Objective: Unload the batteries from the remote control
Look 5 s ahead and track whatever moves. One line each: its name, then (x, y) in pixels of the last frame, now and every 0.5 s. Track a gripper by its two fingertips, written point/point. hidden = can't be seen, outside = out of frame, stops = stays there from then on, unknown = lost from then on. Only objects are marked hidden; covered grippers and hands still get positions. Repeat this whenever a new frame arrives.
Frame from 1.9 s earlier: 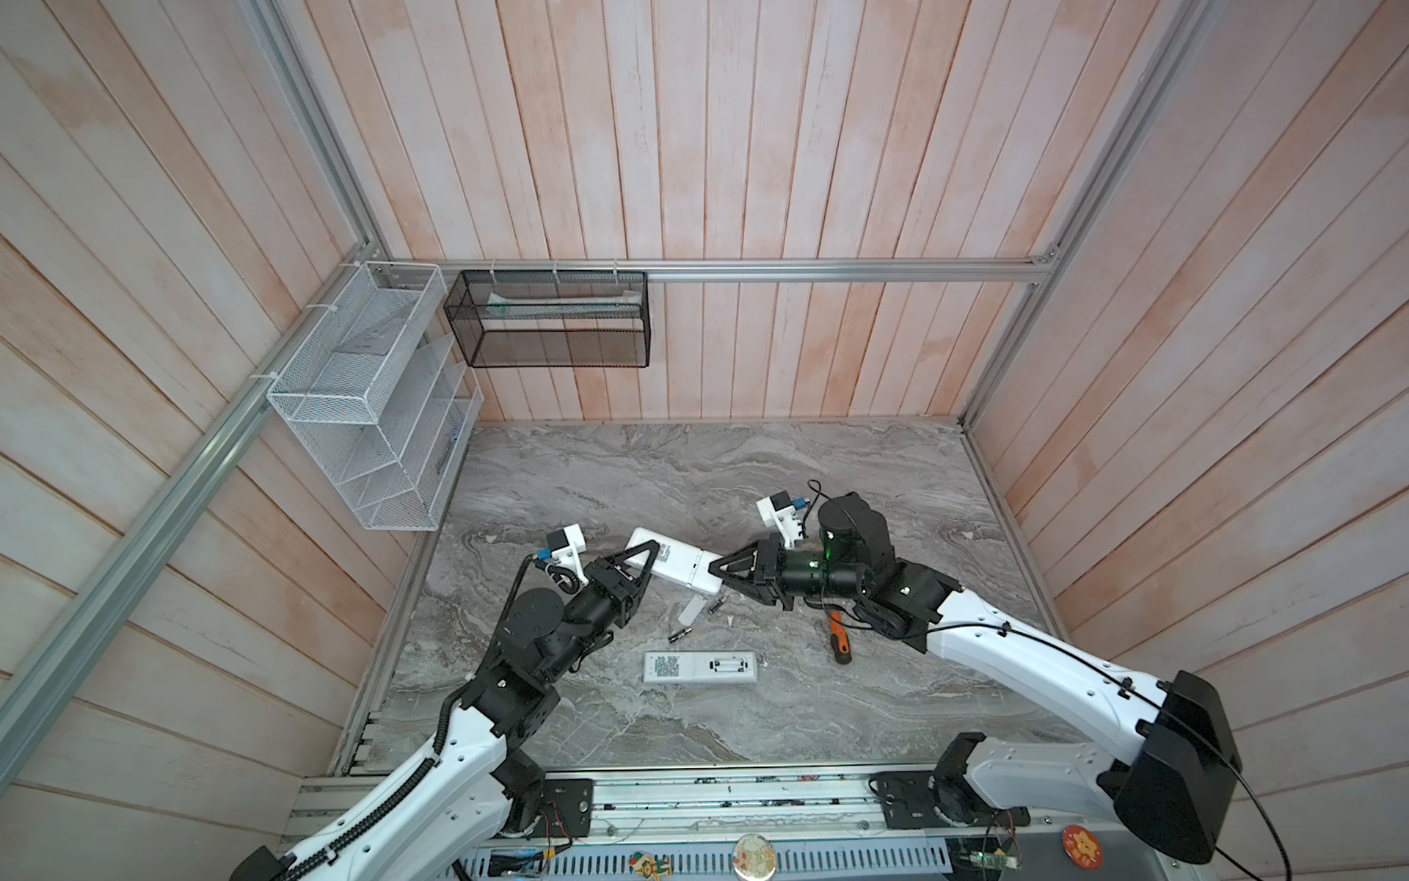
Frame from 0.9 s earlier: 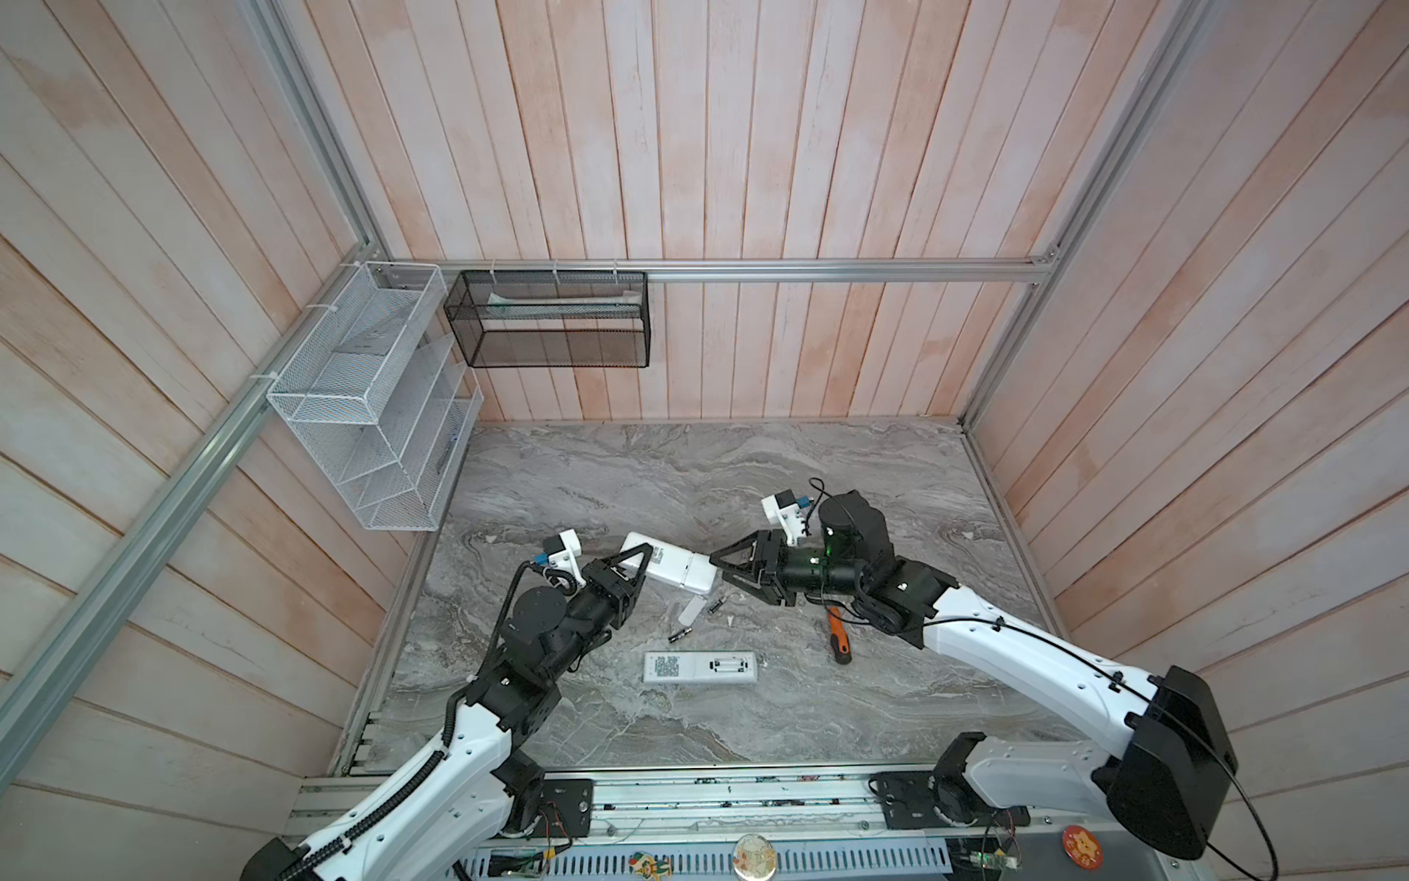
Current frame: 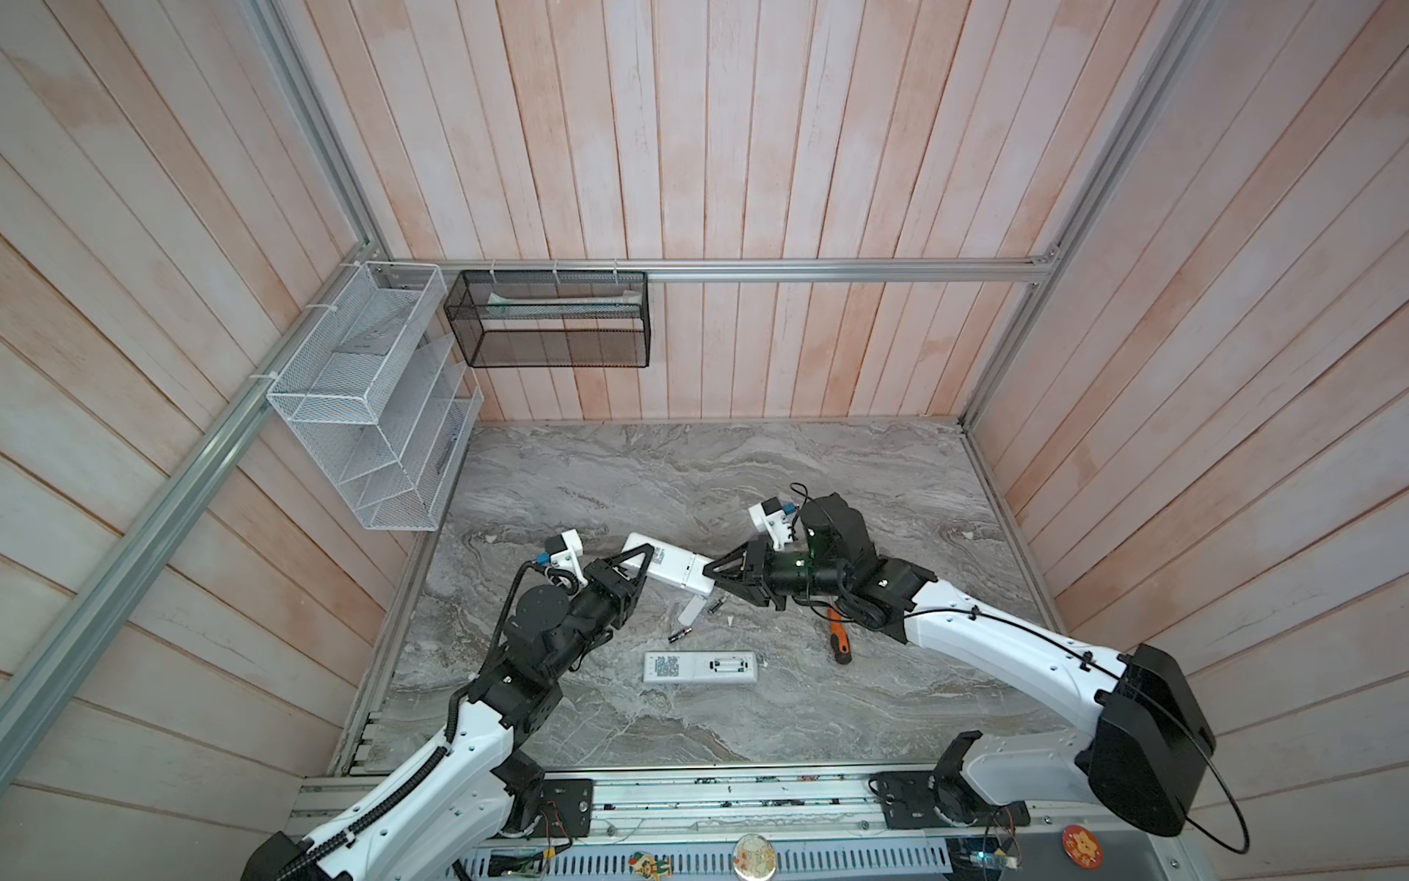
white remote control: (669, 564) (668, 565) (667, 566) (673, 572) (676, 575) (663, 596) (661, 618) (665, 619) (667, 617) (668, 604) (661, 575)
white battery cover: (700, 579) (699, 581) (698, 584) (702, 588) (717, 586) (762, 589) (794, 594) (791, 599) stops
robot's left gripper: (650, 553)/(651, 548) (649, 550)/(651, 544) (648, 557)/(650, 551) (655, 559)/(657, 553) (657, 564)/(658, 557) (637, 582)/(638, 575) (647, 608)/(649, 602) (653, 607)/(655, 602) (654, 604)/(656, 598) (654, 588)/(655, 583) (641, 556)/(641, 551)
robot's right gripper: (704, 571)/(711, 579) (704, 567)/(710, 574) (702, 561)/(709, 570) (703, 570)/(708, 576) (721, 572)/(723, 575) (765, 553)/(768, 555) (787, 584)/(791, 584) (779, 594)/(784, 592) (767, 591)/(792, 586) (737, 574)/(756, 585) (699, 591)/(709, 600)

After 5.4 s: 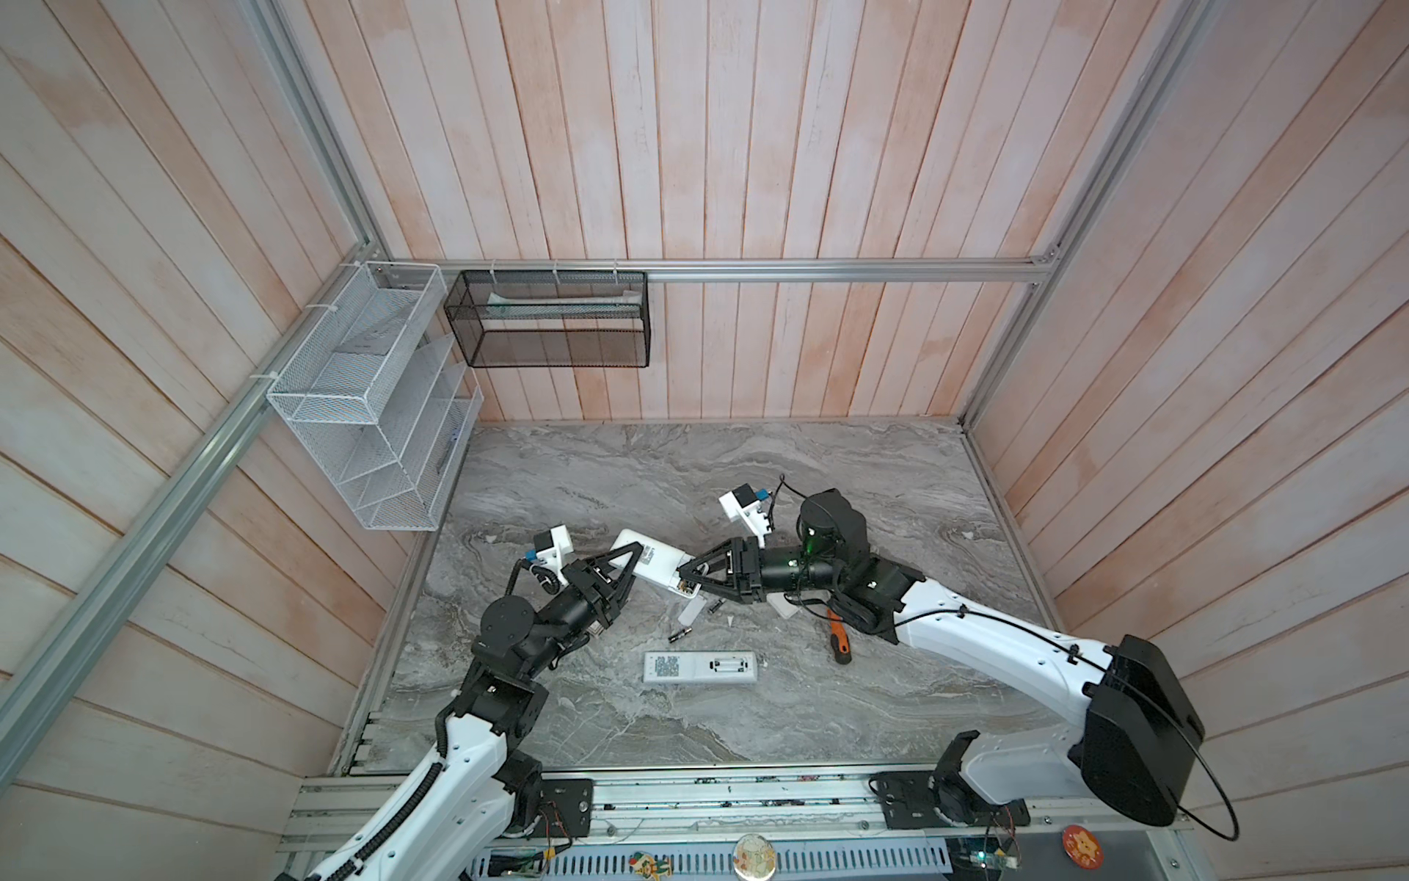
white remote control: (658, 562) (661, 562) (669, 563) (693, 592) (711, 612) (713, 610) (713, 612) (708, 619) (714, 692) (712, 703) (710, 707)
robot's left gripper: (641, 551)/(640, 546) (644, 549)/(642, 544) (652, 563)/(647, 545) (686, 587)/(685, 558) (689, 619)/(693, 596) (690, 618)/(691, 609) (691, 614)/(692, 610) (688, 624)/(690, 619) (703, 702)/(707, 699) stops
robot's right gripper: (681, 573)/(688, 581) (680, 570)/(682, 574) (691, 567)/(692, 569) (729, 597)/(730, 599) (738, 614)/(738, 616) (738, 611)/(738, 613) (742, 594)/(749, 604) (779, 555)/(819, 567) (817, 635)/(859, 639) stops

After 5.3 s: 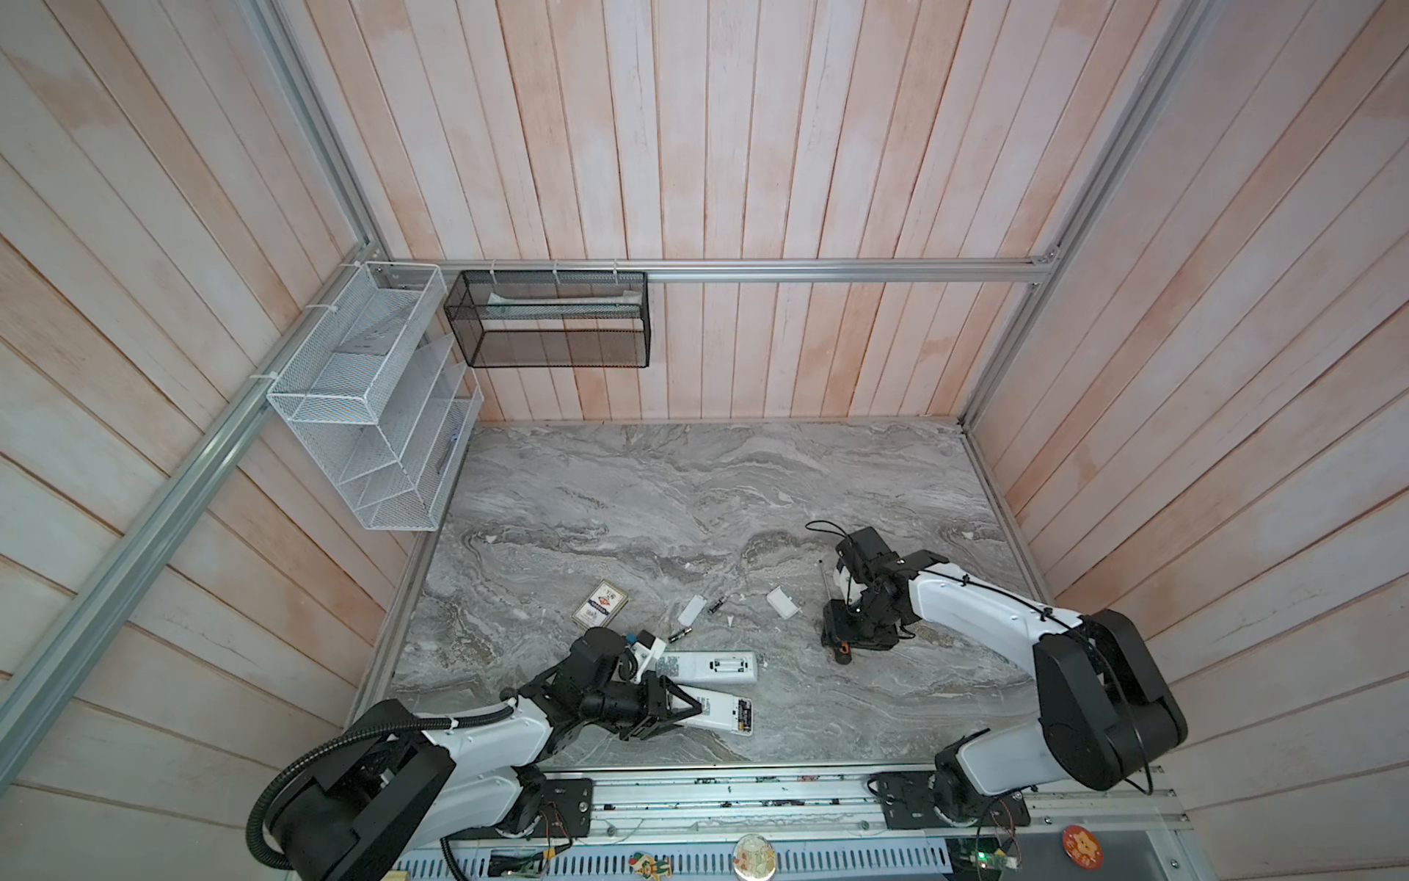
orange-handled screwdriver: (834, 621) (830, 621) (803, 582) (776, 543) (760, 535) (739, 550) (726, 559) (726, 559) (715, 553) (680, 535) (673, 529)
robot's left gripper: (689, 718)/(701, 709) (677, 719)/(707, 696) (648, 722)/(683, 693) (693, 599)/(711, 581) (709, 534)/(722, 523) (712, 524)/(724, 513) (713, 517)/(719, 511) (716, 518)/(716, 517) (701, 515)/(702, 514) (651, 508)/(651, 506) (644, 505)/(644, 504)
robot's right gripper: (823, 642)/(853, 644) (829, 642)/(843, 643) (823, 610)/(837, 611) (782, 569)/(787, 569) (767, 562)/(771, 560) (751, 590)/(757, 587) (739, 600)/(745, 596) (740, 600)/(746, 596) (736, 559)/(754, 556) (725, 541)/(740, 554) (697, 530)/(711, 542)

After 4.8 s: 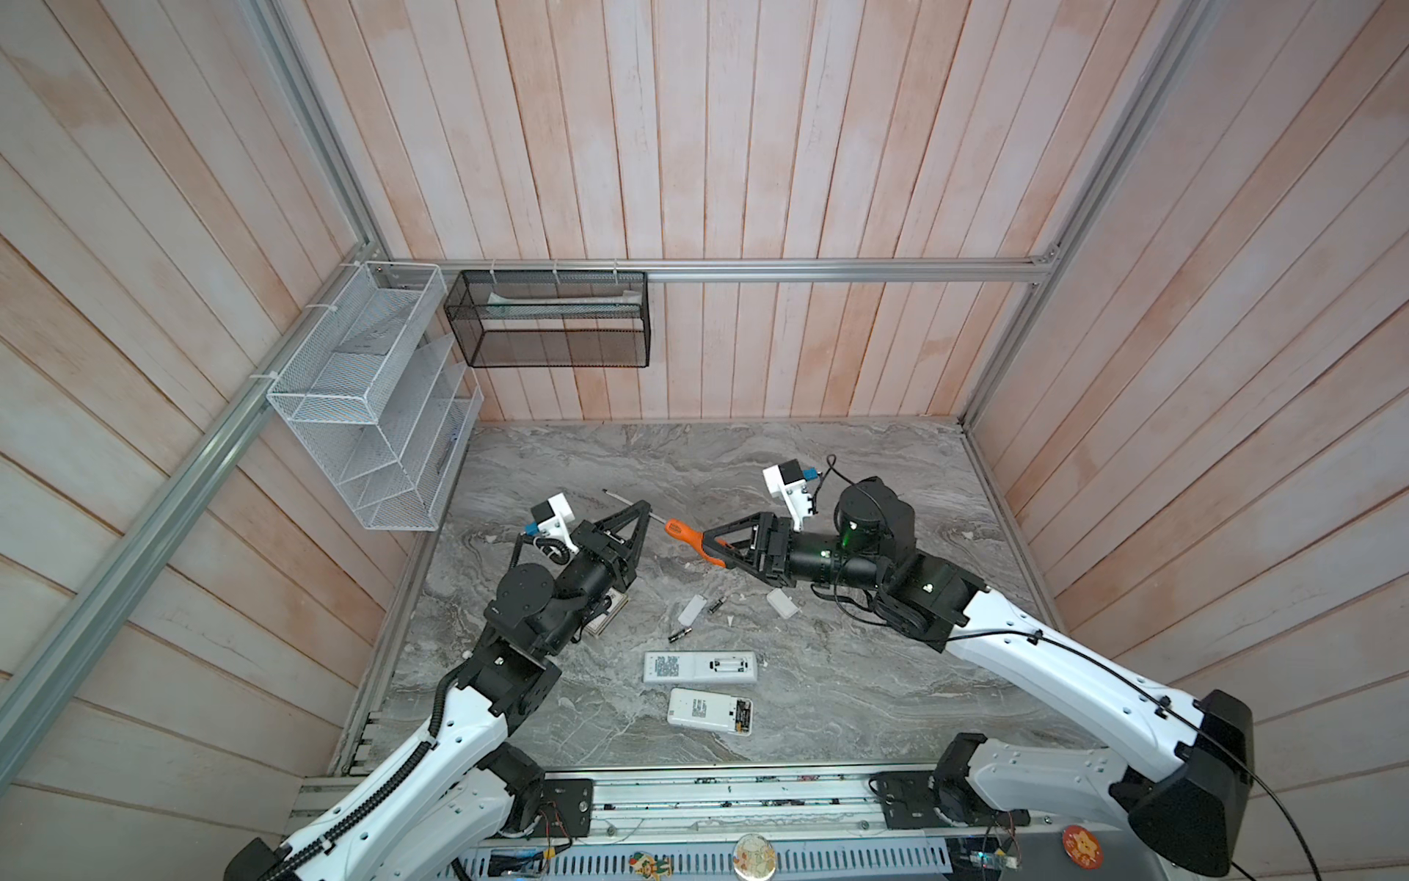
orange-handled screwdriver: (674, 529) (672, 529) (672, 529) (670, 527) (672, 526) (768, 542) (803, 584) (816, 603) stops
robot's left gripper: (647, 506)/(646, 504) (646, 506)/(646, 504) (646, 506)/(646, 504) (645, 505)/(645, 503) (644, 531)/(636, 504) (639, 603)/(659, 567) (721, 607)/(770, 617) (731, 647)/(774, 684) (732, 696)/(743, 767) (700, 704)/(701, 768) (702, 684)/(705, 744)
robot's right gripper: (704, 538)/(720, 552) (689, 528)/(702, 540) (684, 528)/(694, 538) (685, 530)/(691, 537) (685, 529)/(692, 535) (776, 540)/(787, 547) (811, 589)/(825, 593) stops

